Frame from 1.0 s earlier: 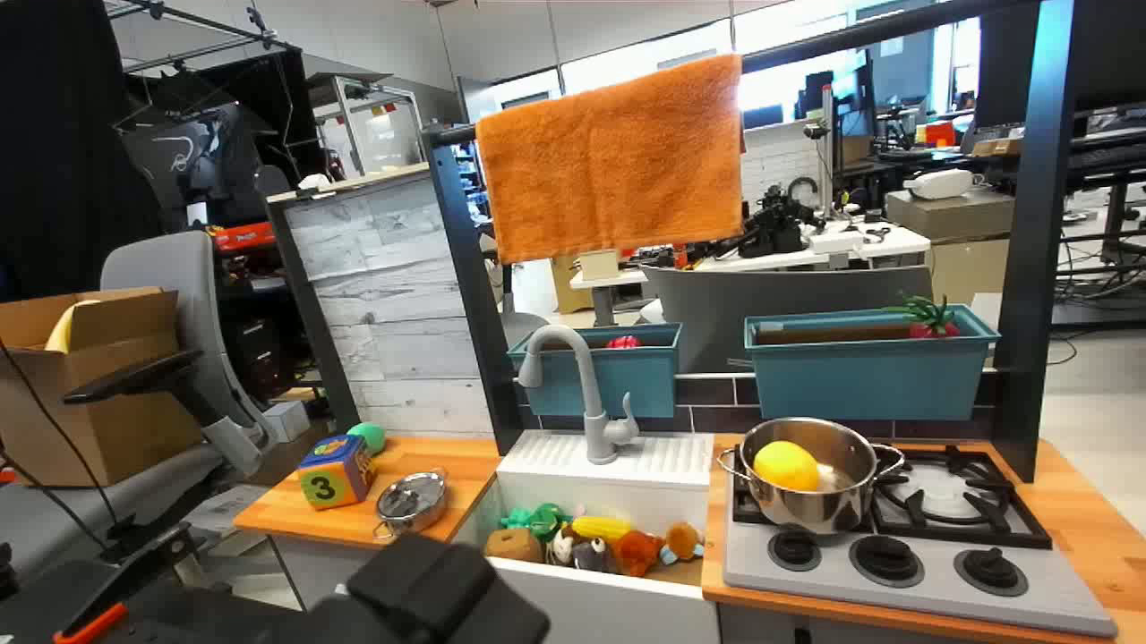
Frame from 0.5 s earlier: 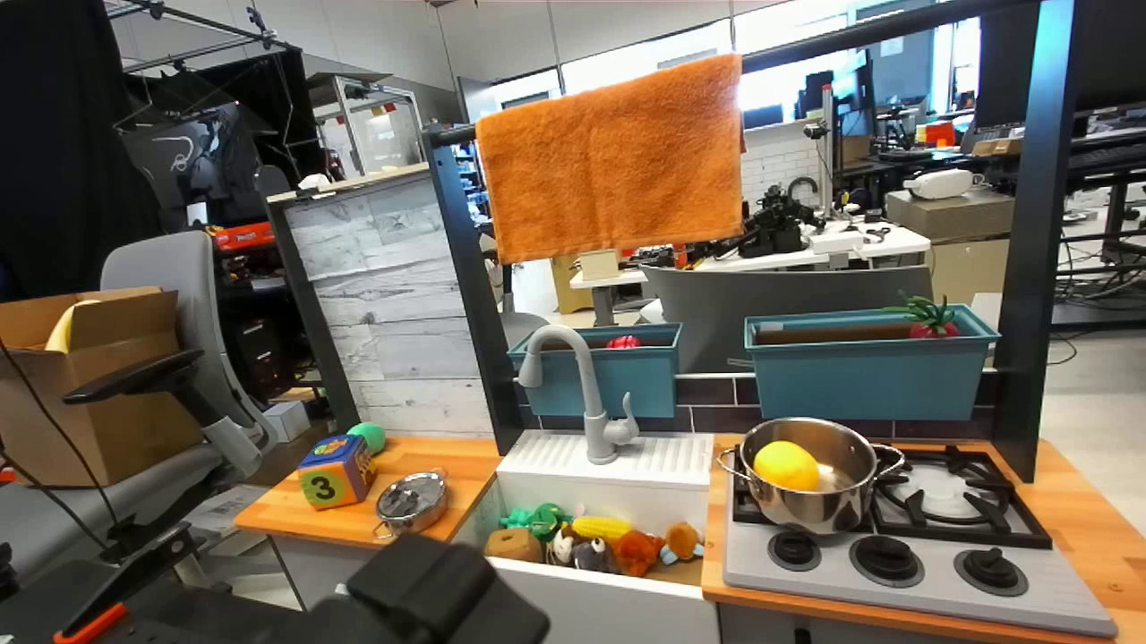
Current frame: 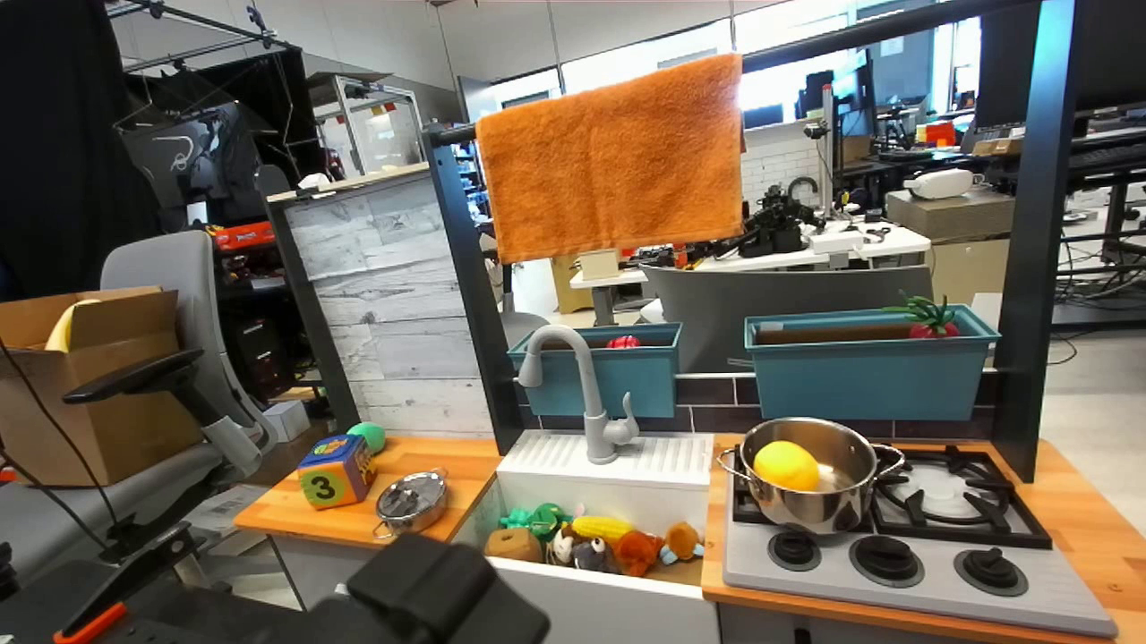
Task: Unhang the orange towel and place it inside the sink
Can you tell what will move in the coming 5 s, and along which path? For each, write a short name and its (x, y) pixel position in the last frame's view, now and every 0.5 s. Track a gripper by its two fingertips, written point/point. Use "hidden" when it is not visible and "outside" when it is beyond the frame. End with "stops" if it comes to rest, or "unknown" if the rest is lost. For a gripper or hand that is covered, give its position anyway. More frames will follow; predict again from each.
orange towel: (614, 165) (614, 165) (614, 165) (614, 165) (614, 165) (614, 165) (614, 165) (614, 165) (611, 155) (606, 141) (601, 127)
gripper: outside outside outside (659, 0)/outside (674, 61)/(638, 38) (649, 51)/(634, 42) (673, 65)/(647, 50) (674, 86)/(644, 67) (664, 84)/(654, 77) (650, 70)/(649, 69) outside

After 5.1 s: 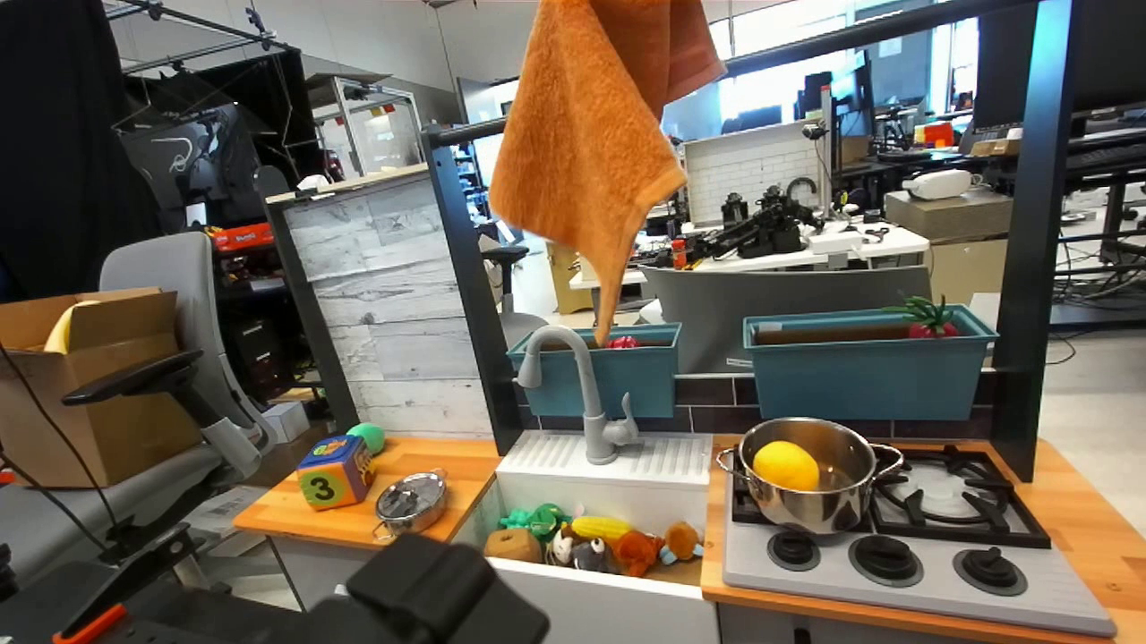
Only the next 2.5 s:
orange towel: (600, 125) (621, 214) (643, 303) (661, 389) (638, 425) (636, 473)
gripper: outside (604, 103)/(600, 103) (648, 212)/(645, 211) (661, 274)/(659, 273) (629, 323)/(627, 322) (606, 351)/(603, 350)

